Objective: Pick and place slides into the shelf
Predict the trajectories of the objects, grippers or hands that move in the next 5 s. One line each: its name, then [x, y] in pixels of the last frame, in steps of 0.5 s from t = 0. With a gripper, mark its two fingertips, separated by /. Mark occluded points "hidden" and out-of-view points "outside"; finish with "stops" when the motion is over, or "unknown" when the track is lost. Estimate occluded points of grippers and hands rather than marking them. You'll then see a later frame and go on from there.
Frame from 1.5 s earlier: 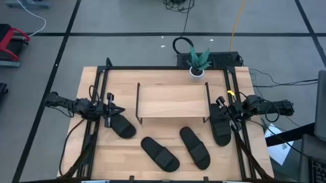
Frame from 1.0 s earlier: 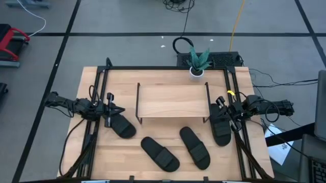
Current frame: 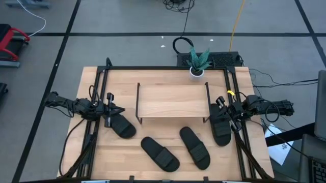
robot's left gripper: [125, 109]/[125, 110] [125, 109]/[125, 110] [125, 109]/[125, 110] [125, 109]/[125, 110] [125, 109]/[125, 110] [125, 109]/[125, 110] [123, 106]/[123, 107] [123, 98]/[123, 99] stops
robot's right gripper: [214, 118]/[214, 118] [214, 118]/[214, 118] [214, 118]/[214, 118] [214, 118]/[214, 118] [214, 118]/[214, 118] [214, 118]/[214, 118] [215, 109]/[215, 109] [220, 90]/[221, 87] [224, 99]/[226, 95] [221, 119]/[222, 114] [220, 122]/[221, 117]

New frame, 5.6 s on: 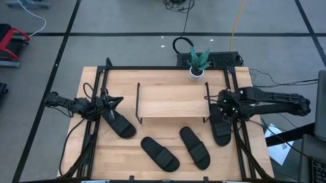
robot's right gripper: [220, 120]/[221, 115] [220, 123]/[221, 117] [221, 125]/[223, 119] [219, 125]/[219, 120] [220, 136]/[220, 129] [219, 133]/[220, 126] [221, 128]/[222, 121] [222, 130]/[221, 122] [224, 129]/[224, 122] [222, 126]/[223, 119] [221, 133]/[222, 127]

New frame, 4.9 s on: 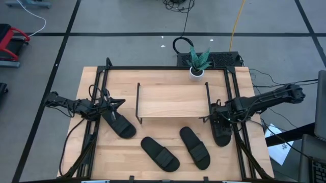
black slide sandal: [220, 126] [221, 126] [221, 126] [224, 119] [222, 111] [215, 105] [202, 101] [200, 99] [198, 97] [197, 94] [196, 94]
robot's right gripper: [221, 132]/[222, 126] [220, 135]/[220, 131] [222, 134]/[222, 133] [225, 129]/[225, 129] [223, 122]/[223, 121] [216, 116]/[216, 116] [201, 109]/[201, 109] [198, 104]/[198, 104] [197, 102]/[197, 102] [197, 99]/[197, 97] [197, 98]/[195, 93]

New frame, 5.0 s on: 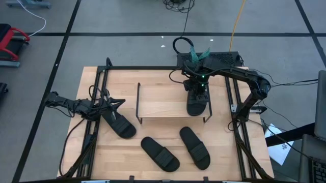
robot's right gripper: [197, 98]/[195, 93] [196, 99]/[195, 92] [194, 94]/[194, 86] [193, 100]/[194, 96] [195, 104]/[195, 100] [196, 106]/[197, 96] [196, 103]/[197, 94] [196, 101]/[198, 94] [196, 98]/[197, 94] [196, 98]/[196, 98] [195, 104]/[195, 104]

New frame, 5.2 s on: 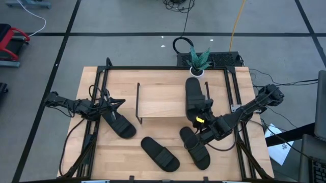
robot's left gripper: [125, 100]/[125, 101] [125, 100]/[125, 101] [125, 100]/[125, 101] [125, 100]/[125, 101] [125, 100]/[125, 101] [125, 100]/[125, 101] [125, 100]/[125, 101] [125, 100]/[125, 100] [122, 101]/[123, 102] [120, 105]/[120, 105] [123, 111]/[123, 113]
robot's right gripper: [195, 106]/[195, 106] [194, 112]/[195, 106] [195, 110]/[197, 104] [189, 120]/[189, 120] [202, 121]/[202, 121] [213, 130]/[213, 130] stops

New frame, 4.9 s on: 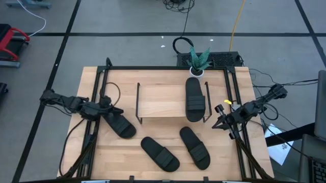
black slide sandal: [119, 123] [119, 123] [119, 123] [119, 123] [119, 124] [123, 125] [130, 116] [136, 107] [148, 100] [159, 100] [167, 99]
robot's left gripper: [123, 111]/[123, 112] [120, 111]/[123, 117] [118, 118]/[120, 125] [121, 119]/[123, 126] [121, 123]/[122, 126] [122, 132]/[122, 133] [122, 131]/[121, 131] [127, 118]/[127, 119] [147, 107]/[147, 107] [157, 108]/[157, 108] [166, 105]/[166, 105]

